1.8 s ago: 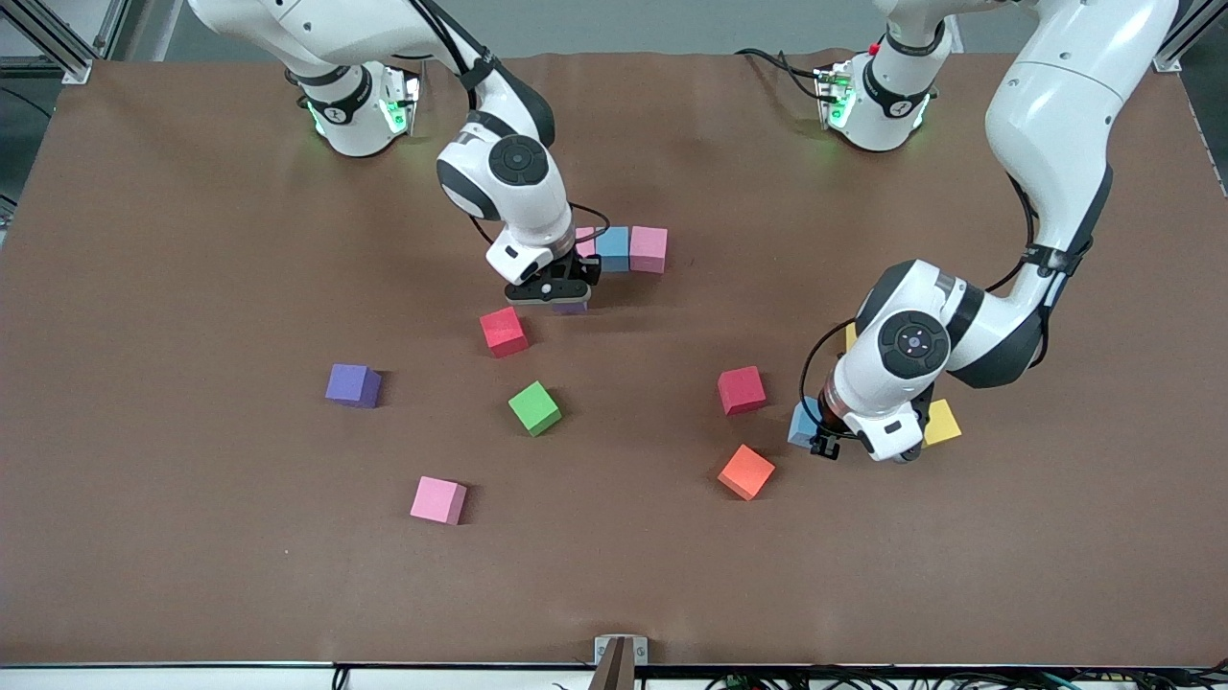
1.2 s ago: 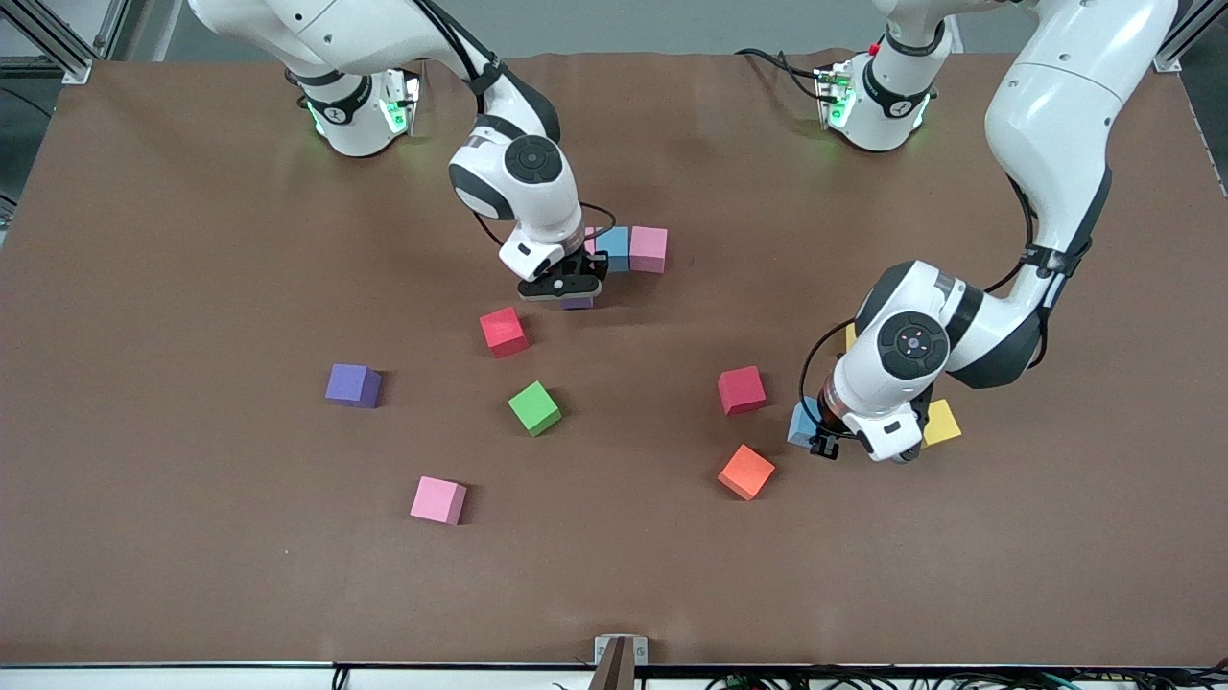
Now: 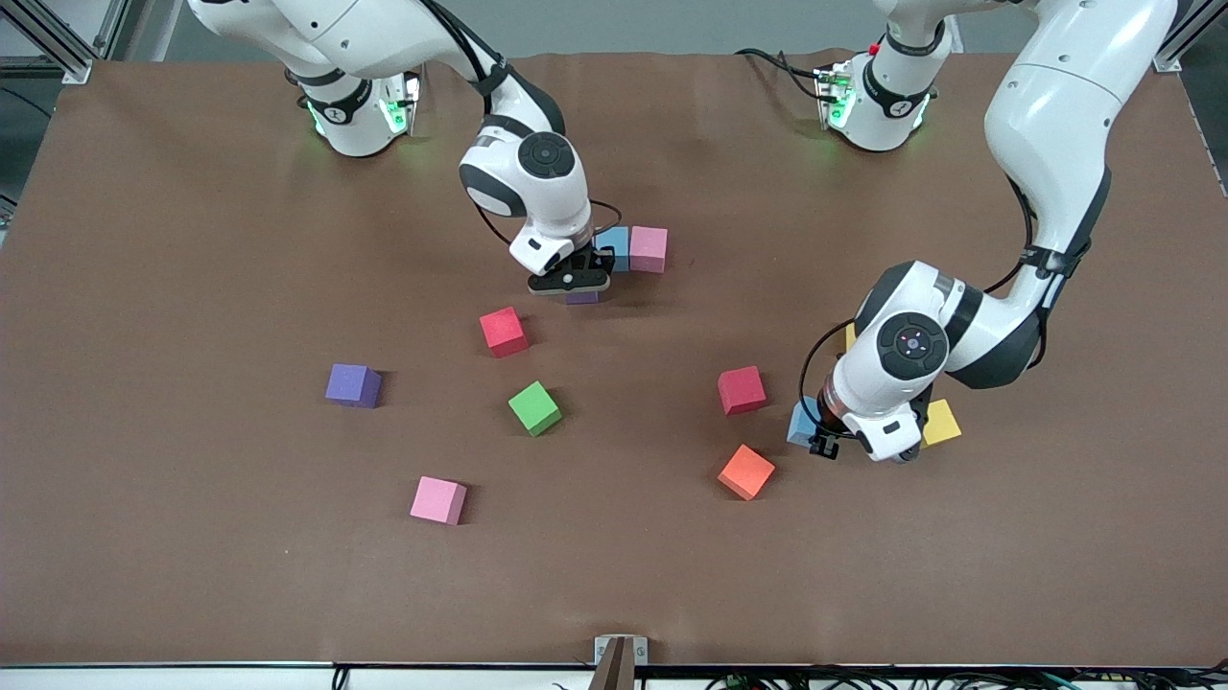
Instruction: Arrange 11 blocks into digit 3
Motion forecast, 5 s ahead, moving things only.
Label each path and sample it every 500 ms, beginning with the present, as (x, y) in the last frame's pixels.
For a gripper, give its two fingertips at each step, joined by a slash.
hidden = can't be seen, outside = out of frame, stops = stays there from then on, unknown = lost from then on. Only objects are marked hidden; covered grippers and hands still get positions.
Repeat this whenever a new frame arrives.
robot's right gripper: (564, 287)/(593, 284) (564, 288)/(592, 285) (564, 288)/(592, 285) (564, 288)/(592, 286) (562, 289)/(593, 287) (553, 292)/(600, 288) (545, 300)/(594, 299) (483, 314)/(535, 324) (386, 332)/(440, 348) (288, 370)/(342, 386) (304, 389)/(355, 401)

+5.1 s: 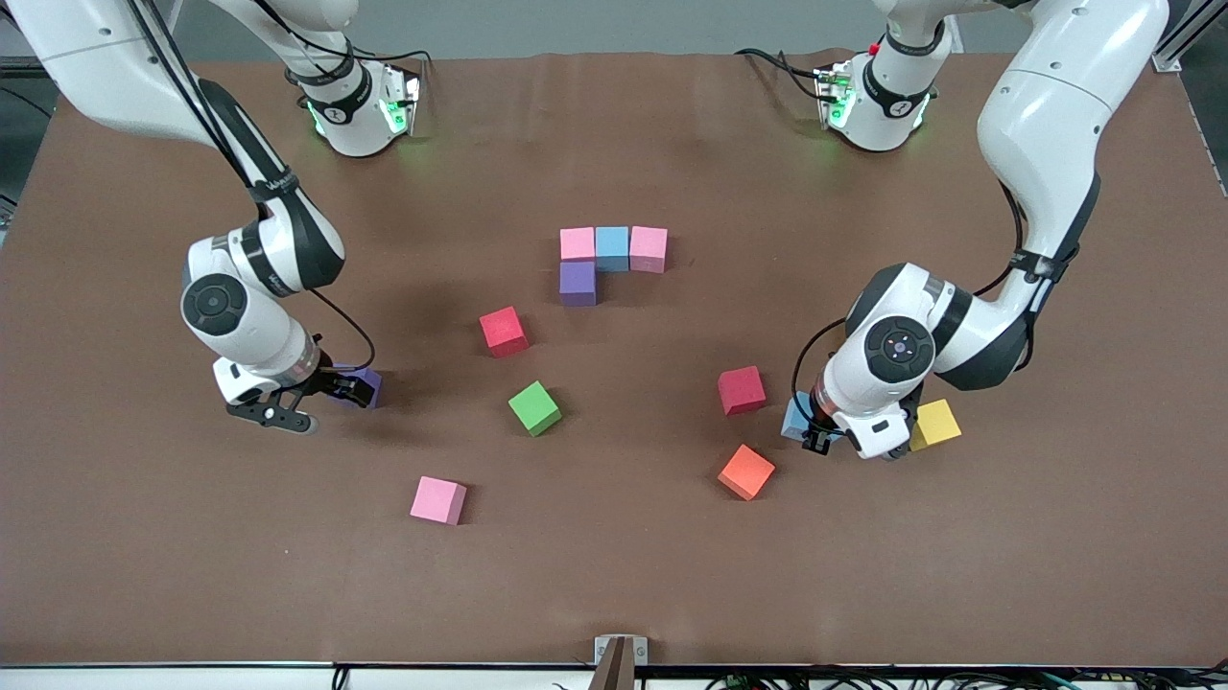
purple block: (353, 385) (353, 385) (353, 385) (359, 385) (407, 360) (482, 325) (529, 317) (556, 316) (563, 319) stops
robot's right gripper: (312, 391)/(361, 403) (324, 387)/(371, 397) (330, 383)/(370, 391) (341, 385)/(371, 389) (389, 363)/(422, 363) (464, 323)/(499, 321) (528, 298)/(561, 297) (537, 323)/(569, 323) (548, 328)/(579, 330) stops

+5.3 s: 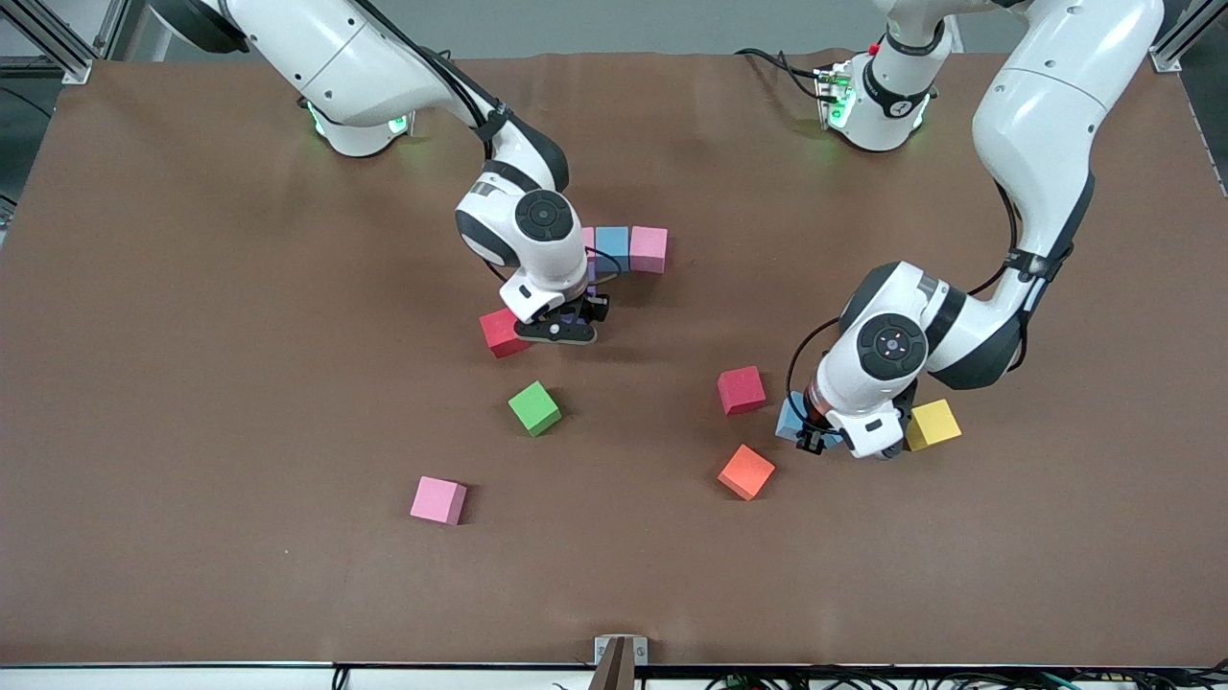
light blue block: (800, 418) (791, 417) (780, 414) (761, 408) (756, 406) (749, 402) (738, 397) stops
robot's left gripper: (803, 438)/(812, 408) (803, 440)/(811, 410) (779, 433)/(787, 403) (763, 426)/(771, 397) (758, 424)/(767, 395) (750, 420)/(757, 390) (740, 415)/(745, 385) (740, 414)/(742, 384) stops

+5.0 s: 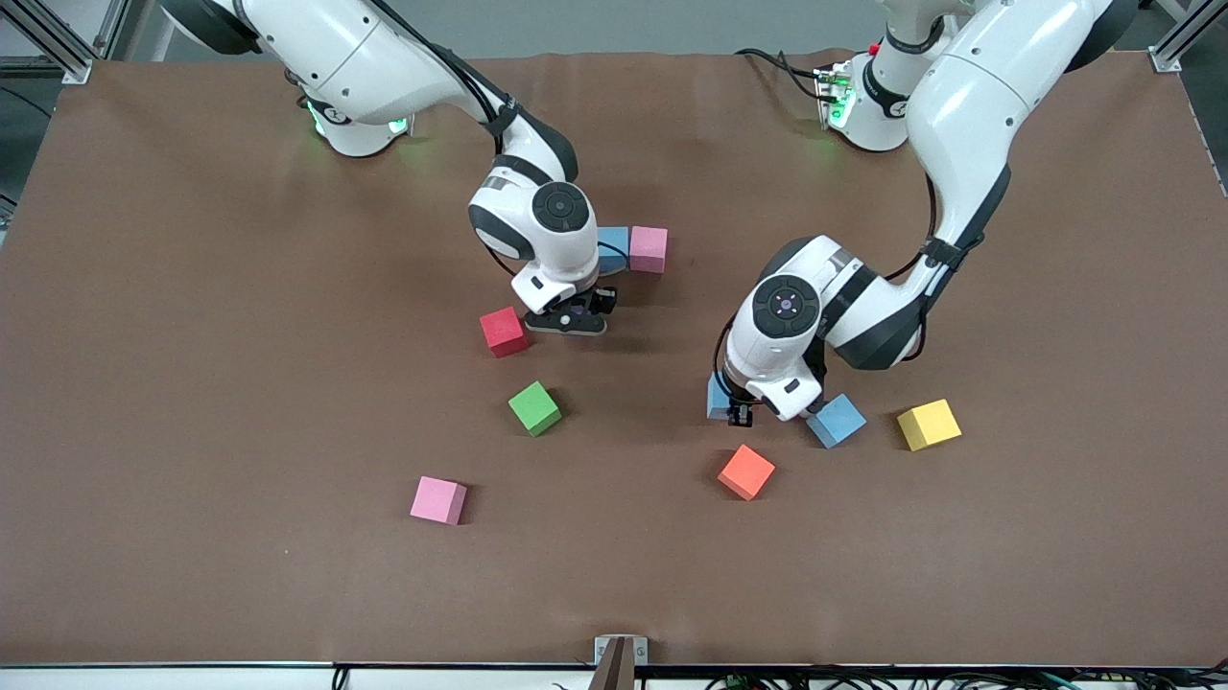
light blue block: (729, 397) (728, 397) (727, 398) (727, 399) (727, 399) (719, 395) (700, 385) (669, 363) (636, 337) (618, 322) (615, 318)
robot's left gripper: (733, 414)/(735, 384) (732, 415)/(734, 384) (732, 415)/(733, 385) (731, 416)/(732, 386) (730, 416)/(732, 386) (725, 414)/(727, 383) (705, 401)/(704, 372) (670, 380)/(670, 351) (638, 351)/(639, 324) (623, 334)/(623, 308) (621, 331)/(620, 305)
robot's right gripper: (562, 314)/(591, 316) (562, 314)/(591, 316) (562, 313)/(591, 315) (562, 313)/(591, 315) (551, 309)/(599, 314) (555, 313)/(603, 318) (550, 327)/(600, 332) (502, 356)/(555, 358) (417, 378)/(474, 370) (330, 382)/(391, 367) (164, 360)/(236, 345)

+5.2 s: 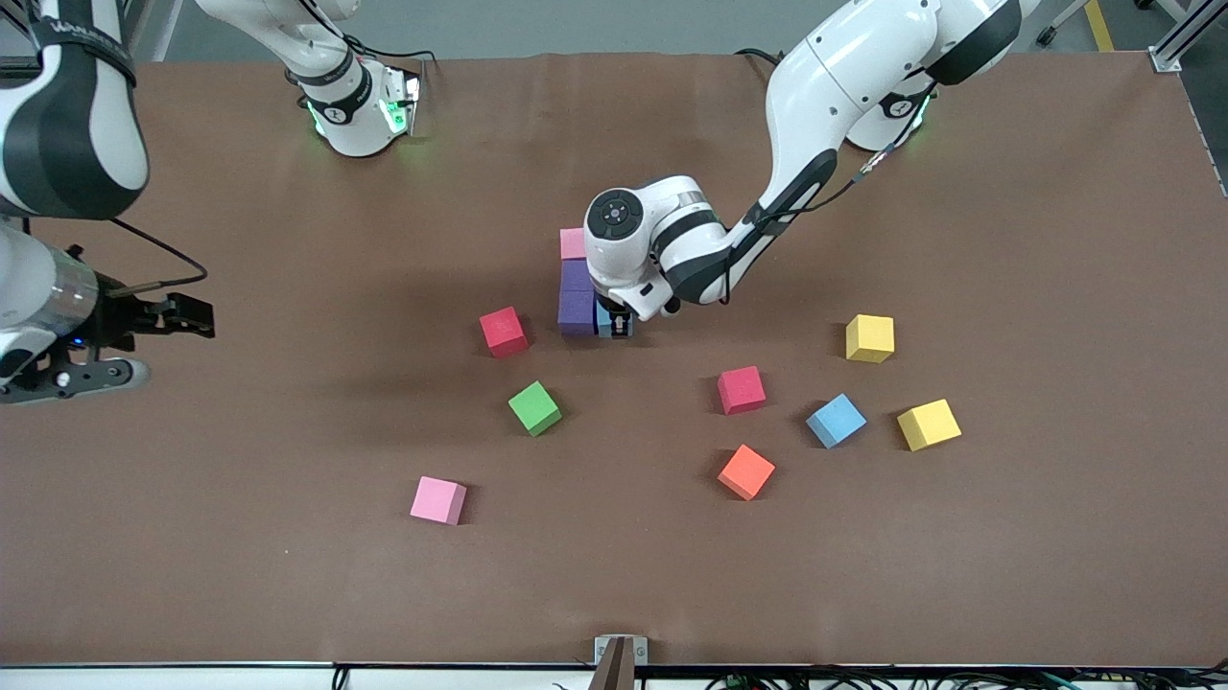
robot's left gripper: (619, 330)/(619, 303) (618, 329)/(618, 303) (618, 329)/(618, 303) (618, 329)/(618, 303) (616, 330)/(616, 304) (617, 345)/(620, 301) (623, 335)/(630, 291) (679, 363)/(701, 319) (715, 386)/(751, 350) (723, 394)/(765, 366) (720, 402)/(765, 380)
robot's right gripper: (136, 344)/(210, 332) (91, 312)/(167, 309) (46, 310)/(127, 311) (26, 308)/(109, 310) (35, 304)/(117, 306) (51, 307)/(130, 307) (59, 308)/(136, 307) (40, 302)/(118, 303) (15, 277)/(97, 278) outside/(81, 263) outside/(78, 263)

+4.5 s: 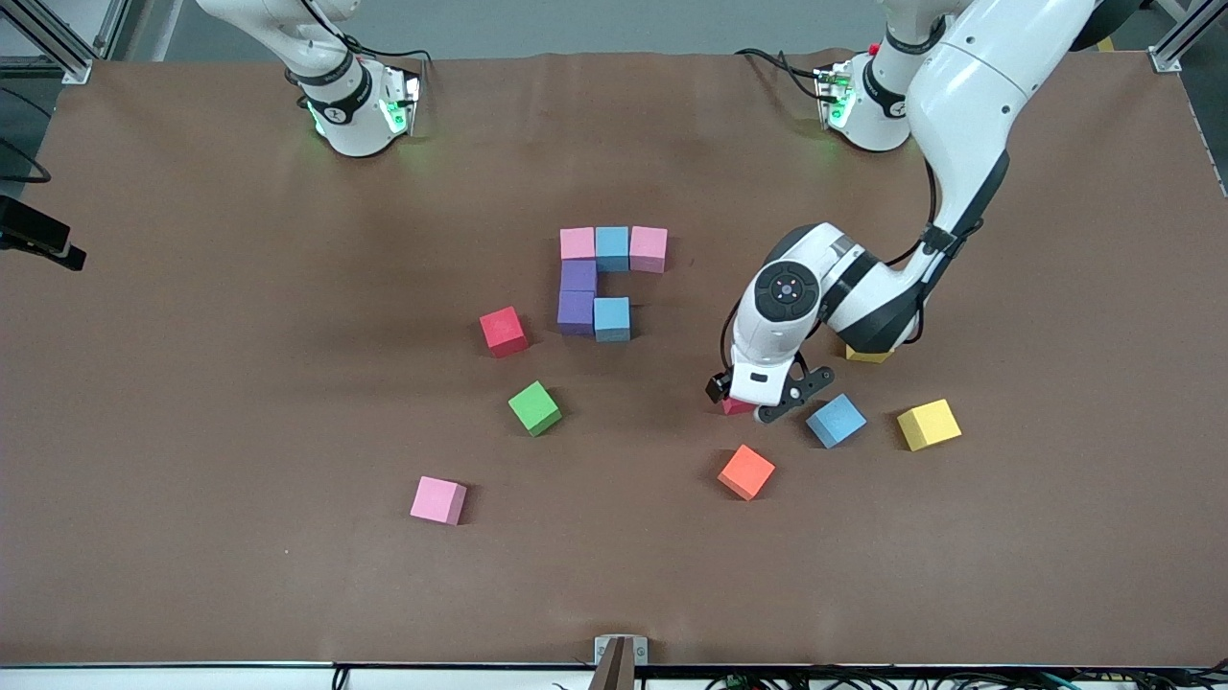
crimson block: (741, 389) (741, 389) (741, 389) (733, 387) (699, 362) (686, 339) (674, 334) (660, 326) (651, 318) stops
robot's left gripper: (724, 395)/(766, 367) (720, 402)/(765, 381) (718, 400)/(761, 382) (721, 399)/(745, 383) (693, 371)/(704, 345) (687, 352)/(686, 324) (677, 348)/(672, 320) (659, 339)/(655, 312) (652, 332)/(649, 307) stops
robot's right gripper: outside/(80, 263) outside/(78, 263) (9, 268)/(90, 270) (49, 316)/(122, 320) (98, 351)/(163, 362) (220, 363)/(276, 384) (341, 352)/(399, 360) (403, 356)/(458, 352) (435, 345)/(486, 337) (463, 347)/(512, 337) (471, 343)/(520, 332)

